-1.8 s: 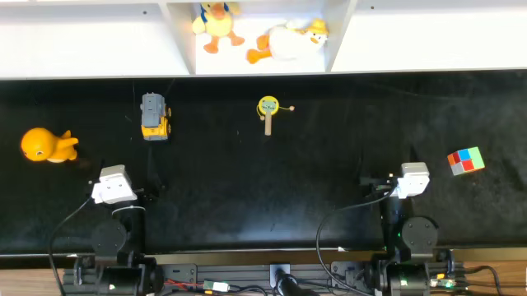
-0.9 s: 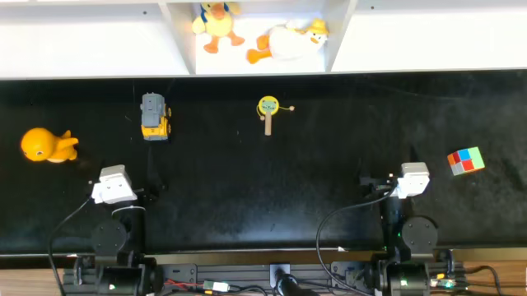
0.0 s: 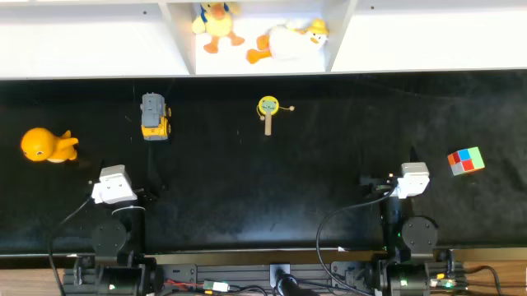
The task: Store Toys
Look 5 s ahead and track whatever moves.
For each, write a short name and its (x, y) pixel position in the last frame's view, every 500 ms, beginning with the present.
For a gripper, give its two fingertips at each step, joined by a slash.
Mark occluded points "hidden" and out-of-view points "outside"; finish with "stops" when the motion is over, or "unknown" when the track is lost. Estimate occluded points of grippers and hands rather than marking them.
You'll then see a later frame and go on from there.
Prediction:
robot's left gripper: (107, 156)/(152, 149) (107, 156)/(152, 149) (112, 161)/(156, 155) (95, 178)/(143, 169) (72, 184)/(119, 166) (74, 167)/(119, 150) (77, 153)/(120, 138) (58, 153)/(101, 141) (51, 153)/(94, 147) (29, 171)/(71, 161) (17, 177)/(62, 167)

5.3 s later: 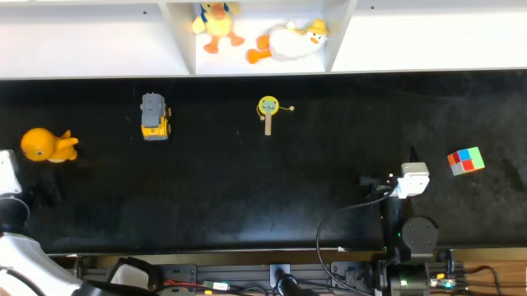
orange toy dinosaur: (49, 146) (49, 146) (49, 146) (49, 146) (49, 146) (49, 146) (50, 146) (51, 146) (44, 130) (34, 103) (26, 75)
robot's left gripper: (10, 179)/(55, 167) (2, 166)/(48, 157) (4, 151)/(49, 145) (11, 154)/(55, 148) (12, 151)/(55, 145) (17, 145)/(60, 141) (26, 147)/(53, 143) (39, 147)/(44, 146) (27, 138)/(31, 137) (22, 98)/(26, 98) (21, 79)/(24, 78)

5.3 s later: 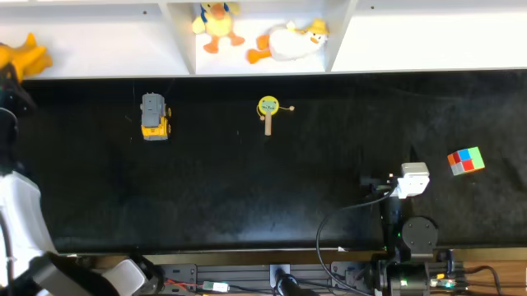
orange toy dinosaur: (21, 58) (34, 64) (43, 60) (42, 60) (45, 55) (47, 51) (46, 49) (45, 46) stops
robot's left gripper: (7, 67)/(11, 65) (21, 68)/(25, 67) (30, 64)/(34, 63) (29, 63)/(33, 62) (30, 60)/(34, 59) (40, 54)/(43, 53) (37, 52)/(40, 51) (33, 46)/(37, 45) (33, 43)/(36, 42) (40, 40)/(43, 40) (26, 44)/(58, 38)

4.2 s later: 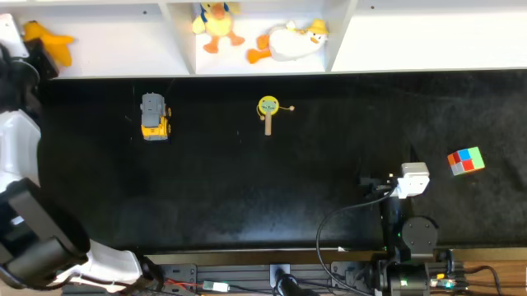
robot's left gripper: (36, 42)/(40, 41) (37, 41)/(46, 39) (25, 50)/(67, 42) (35, 64)/(76, 55) (28, 75)/(71, 64) (46, 105)/(89, 94) (83, 115)/(124, 107) (118, 124)/(157, 120) (134, 129)/(172, 127) stops

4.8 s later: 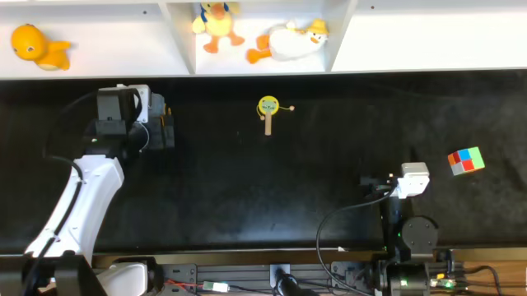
robot's left gripper: (133, 127)/(172, 124) (135, 128)/(171, 125) (143, 127)/(162, 126) (145, 126)/(160, 125) (139, 127)/(161, 125) (130, 123)/(159, 122) (130, 116)/(159, 118) (130, 110)/(164, 116) (126, 112)/(160, 118) (130, 112)/(163, 118) (137, 112)/(159, 117)

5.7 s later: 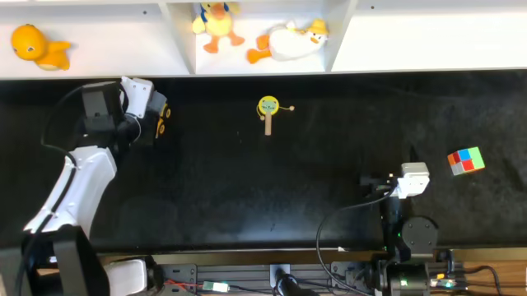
grey and yellow toy truck: (152, 113) (151, 124) (148, 115) (141, 95) (133, 76) (128, 56) (128, 47) stops
robot's left gripper: (142, 114)/(159, 117) (142, 123)/(158, 127) (138, 116)/(154, 118) (134, 101)/(150, 101) (122, 80)/(139, 78) (116, 60)/(132, 57) (117, 51)/(133, 49) (117, 46)/(133, 44) (113, 47)/(137, 43) (112, 59)/(152, 53) (109, 86)/(151, 80)

